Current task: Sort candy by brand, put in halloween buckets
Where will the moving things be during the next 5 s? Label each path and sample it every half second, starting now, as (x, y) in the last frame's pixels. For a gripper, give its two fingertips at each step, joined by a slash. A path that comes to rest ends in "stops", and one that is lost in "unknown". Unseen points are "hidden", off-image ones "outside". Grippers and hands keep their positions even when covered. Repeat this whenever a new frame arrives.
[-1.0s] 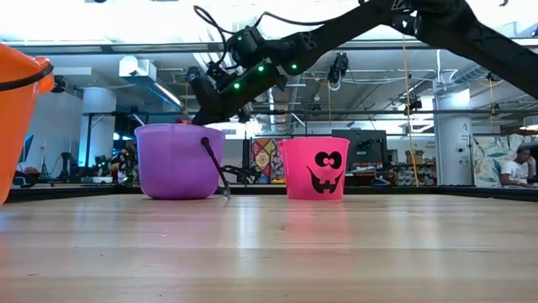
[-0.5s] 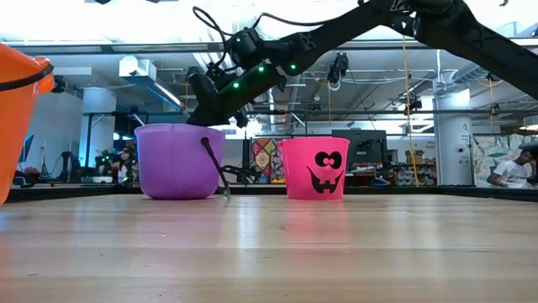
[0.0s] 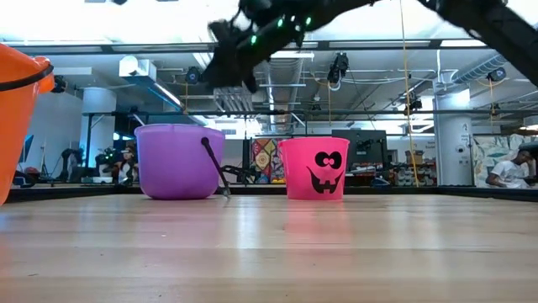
robot's left gripper: outside outside outside (135, 30)/(133, 23) (144, 80)/(144, 76) (145, 85)/(144, 82) stops
robot's right gripper: (200, 84)/(205, 90) (235, 21)/(239, 32) outside/(299, 10) (391, 19)/(387, 28) (435, 17)/(427, 25) (447, 9)/(434, 18) (443, 17)/(431, 27) stops

